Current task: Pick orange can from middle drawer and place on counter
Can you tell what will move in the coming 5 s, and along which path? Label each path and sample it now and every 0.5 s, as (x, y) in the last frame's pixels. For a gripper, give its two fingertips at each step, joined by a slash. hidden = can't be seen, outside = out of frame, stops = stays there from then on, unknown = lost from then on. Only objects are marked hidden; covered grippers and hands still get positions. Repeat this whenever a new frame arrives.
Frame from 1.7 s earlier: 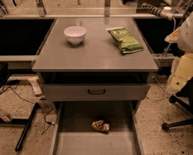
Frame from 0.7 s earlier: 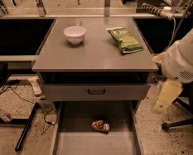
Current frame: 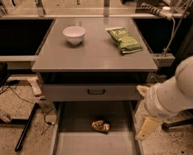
robot gripper: (137, 87)/(138, 139) (137, 87)/(136, 138) (135, 89)/(133, 138) (132, 95)/(128, 136) (129, 99)/(123, 136) (126, 101)/(119, 136) (123, 100)/(116, 134) (122, 100)/(114, 132) (119, 105)/(113, 138) (116, 111)/(112, 145) (111, 112)/(109, 145)

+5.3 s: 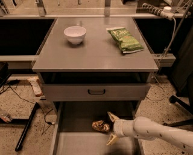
crushed orange can: (101, 126) (101, 126) (101, 126) (101, 126) (100, 127) (100, 127) (100, 127) (100, 128) (101, 128) (106, 123) (113, 112)
robot gripper: (108, 112)/(107, 145) (105, 114)/(105, 145) (103, 114)/(104, 144) (102, 115)/(102, 141) (100, 121)/(100, 136) (100, 122)/(99, 132) (100, 122)/(99, 132) (100, 122)/(99, 132) (101, 123)/(100, 133) (106, 118)/(106, 129) (113, 106)/(113, 119)

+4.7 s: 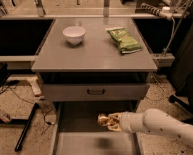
crushed orange can: (108, 121) (115, 107) (119, 99) (119, 87) (116, 63) (111, 46) (106, 29) (105, 36) (103, 48) (101, 55) (101, 54)
robot gripper: (108, 116)/(108, 127) (116, 102)/(115, 114) (119, 93)/(119, 106) (119, 81)/(119, 94) (116, 56)/(116, 69) (111, 39)/(111, 51) (106, 22)/(106, 33) (105, 29)/(104, 39) (103, 41)/(103, 50) (102, 49)/(102, 57) (102, 47)/(101, 56)

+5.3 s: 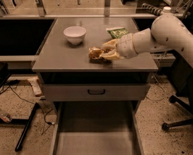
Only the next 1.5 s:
crushed orange can: (100, 54) (100, 54) (102, 52) (104, 50)
robot gripper: (101, 47)/(100, 55) (101, 47)/(101, 56) (104, 43)/(104, 64) (106, 38)/(106, 73)

